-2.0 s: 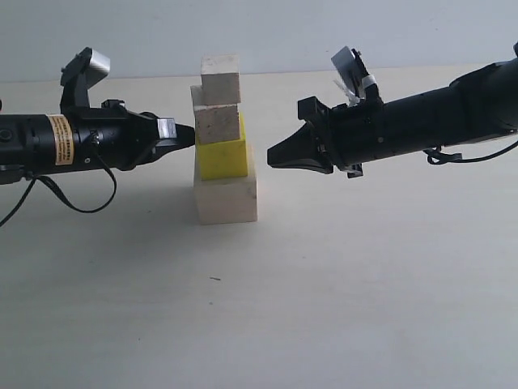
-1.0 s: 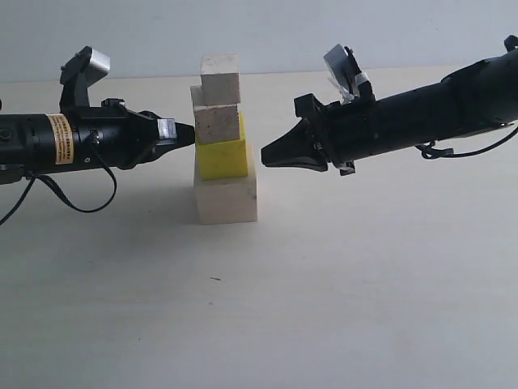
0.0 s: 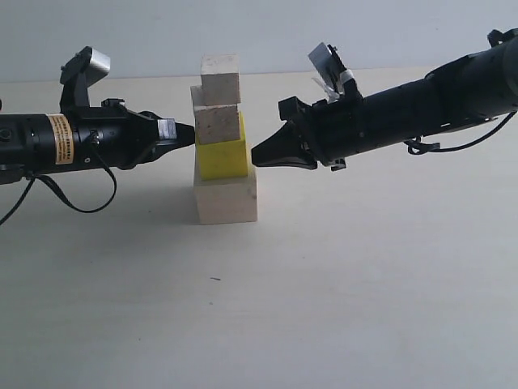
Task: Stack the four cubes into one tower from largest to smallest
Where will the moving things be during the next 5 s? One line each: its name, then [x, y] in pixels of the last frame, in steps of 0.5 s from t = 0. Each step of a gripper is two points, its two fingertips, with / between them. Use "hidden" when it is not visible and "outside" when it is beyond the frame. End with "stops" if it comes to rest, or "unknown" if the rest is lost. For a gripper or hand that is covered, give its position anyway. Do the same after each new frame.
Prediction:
robot's left gripper: [195, 136]/[195, 136] [195, 137]/[195, 137] [195, 137]/[195, 137] [195, 137]/[195, 137] [195, 138]/[196, 138] [195, 138]/[196, 138] [193, 138]/[194, 138] [194, 139]/[194, 139] [186, 121]/[187, 121] [181, 107]/[181, 107] [183, 97]/[183, 97]
robot's right gripper: [252, 159]/[252, 159] [253, 159]/[253, 159] [254, 159]/[254, 159] [256, 154]/[256, 154] [254, 154]/[254, 154] [254, 154]/[255, 154] [243, 166]/[244, 166] [246, 165]/[246, 165] [262, 125]/[262, 125] [254, 120]/[254, 121] [249, 117]/[250, 117]

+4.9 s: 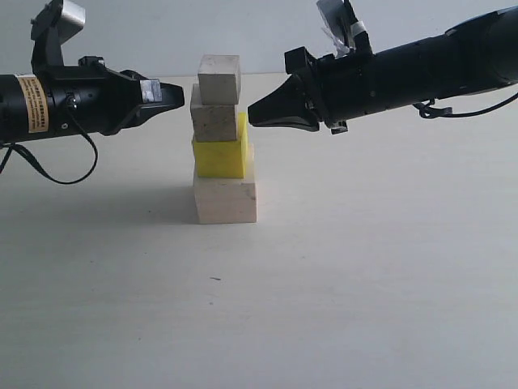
robot's left gripper: [183, 98]/[183, 98] [185, 95]/[185, 95] [188, 91]/[189, 91] [190, 96]/[191, 96] [191, 96]/[191, 96] [192, 95]/[193, 95] [192, 95]/[193, 95] [192, 93]/[193, 93] [192, 90]/[192, 90] stops
robot's right gripper: [250, 117]/[250, 117] [237, 124]/[237, 124] [240, 124]/[240, 124] [240, 125]/[240, 125] [240, 126]/[241, 126] [240, 126]/[241, 126] [239, 126]/[239, 126] [239, 126]/[239, 126] [240, 129]/[240, 129] [253, 98]/[254, 98] [249, 82]/[250, 82]

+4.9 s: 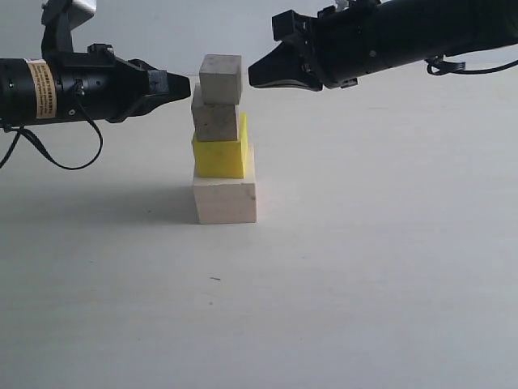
robot's left gripper: [189, 89]/[190, 89] [189, 89]/[189, 89] [189, 89]/[189, 89] [191, 88]/[192, 88] [192, 88]/[192, 87] [192, 88]/[192, 87] [192, 87]/[192, 87] [192, 88]/[192, 88] [189, 87]/[190, 87] [94, 32]/[94, 32] [132, 105]/[132, 105]
robot's right gripper: [250, 78]/[251, 79] [244, 84]/[244, 84] [241, 81]/[241, 81] [240, 91]/[240, 91] [238, 85]/[238, 85] [236, 81]/[236, 81] [235, 77]/[235, 77] [233, 78]/[233, 78] [236, 77]/[236, 78] [293, 47]/[293, 47] [297, 125]/[298, 125]

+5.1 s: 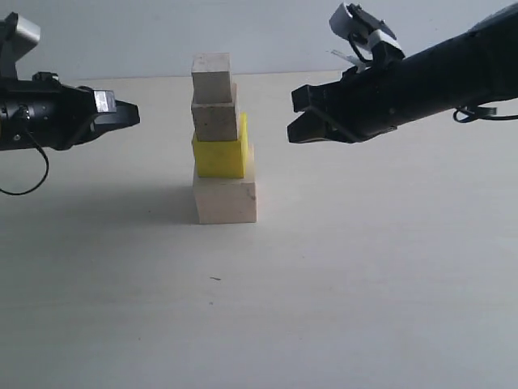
yellow cube: [221, 146] [221, 146] [221, 146] [222, 146] [223, 146] [227, 146] [228, 146] [228, 146] [230, 146] stops
medium wooden cube: [215, 113] [215, 113] [215, 113] [217, 112] [218, 112] [222, 112] [223, 113] [223, 113] [225, 113] [228, 113] [230, 113]
small wooden cube: [211, 79] [211, 79] [211, 79] [214, 77] [215, 77] [220, 78] [221, 79] [221, 79] [223, 79] stops
robot's left gripper: [137, 115]/[138, 115] [164, 149]/[164, 149] [180, 157]/[180, 157] [201, 157]/[202, 157] [198, 160]/[199, 159] [204, 176]/[205, 176] [205, 165]/[205, 165] [201, 151]/[202, 151] [206, 157]/[206, 156] [211, 159]/[211, 159] [210, 158]/[210, 158]
robot's right gripper: [289, 135]/[289, 135] [267, 147]/[267, 147] [266, 142]/[266, 142] [263, 142]/[263, 142] [266, 154]/[266, 154] [272, 161]/[272, 161] [270, 155]/[270, 155] stops

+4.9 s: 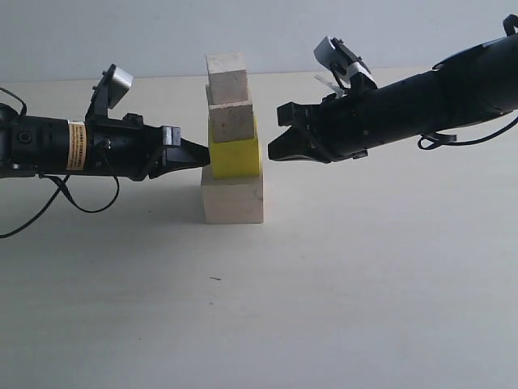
robot's left gripper: [210, 158]/[210, 158] [208, 157]/[208, 157] [205, 155]/[205, 155] [205, 155]/[205, 155] [196, 138]/[196, 138] [60, 57]/[61, 56] outside outside outside stops
robot's right gripper: [270, 153]/[270, 153] [259, 153]/[260, 154] [259, 154]/[259, 154] [257, 156]/[257, 157] [271, 150]/[271, 150] [365, 59]/[366, 59] [445, 9]/[445, 9] [434, 60]/[434, 60] outside outside outside

